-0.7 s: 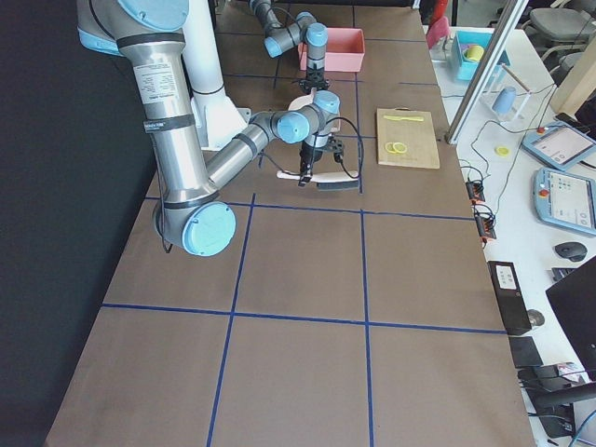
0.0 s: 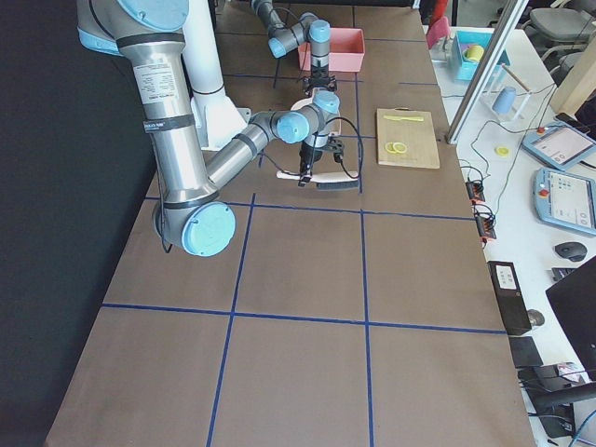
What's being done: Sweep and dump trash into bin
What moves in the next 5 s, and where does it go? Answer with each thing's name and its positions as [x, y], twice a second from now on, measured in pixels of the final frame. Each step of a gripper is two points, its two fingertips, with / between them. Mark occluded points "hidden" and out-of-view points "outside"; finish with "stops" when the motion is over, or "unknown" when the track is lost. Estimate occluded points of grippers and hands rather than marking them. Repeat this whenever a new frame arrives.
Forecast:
white hand brush with dark bristles: [323, 180] [323, 180] [323, 180] [323, 180] [323, 179] [323, 179] [322, 181] [314, 202] [306, 223] [299, 240] [292, 254]
robot's left gripper: [326, 101]/[310, 101] [328, 81]/[309, 82] [334, 59]/[315, 64] [338, 39]/[325, 49] [339, 11]/[332, 23] outside/[331, 0] outside stops
robot's right gripper: [300, 181]/[301, 186] [300, 181]/[301, 186] [300, 182]/[301, 187] [300, 182]/[301, 186] [300, 181]/[301, 186] [300, 180]/[301, 185] [301, 179]/[301, 184] [296, 187]/[296, 193] [283, 223]/[283, 229] [279, 248]/[279, 254] [273, 260]/[273, 267]

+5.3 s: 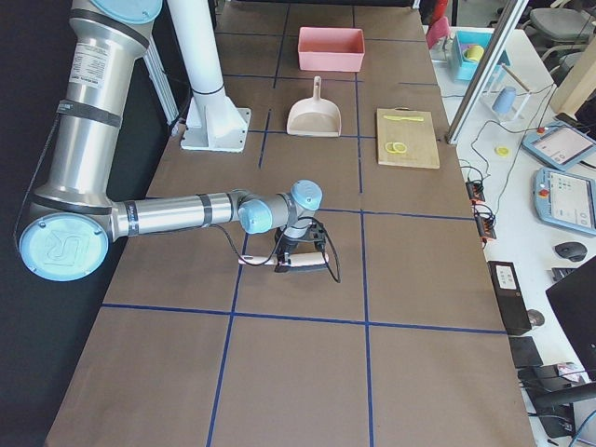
robot's right gripper: [277, 254]/[278, 270] [301, 245]/[302, 270] [312, 262]/[316, 290] [304, 278]/[307, 310] [301, 285]/[302, 318] [299, 288]/[299, 321] stops

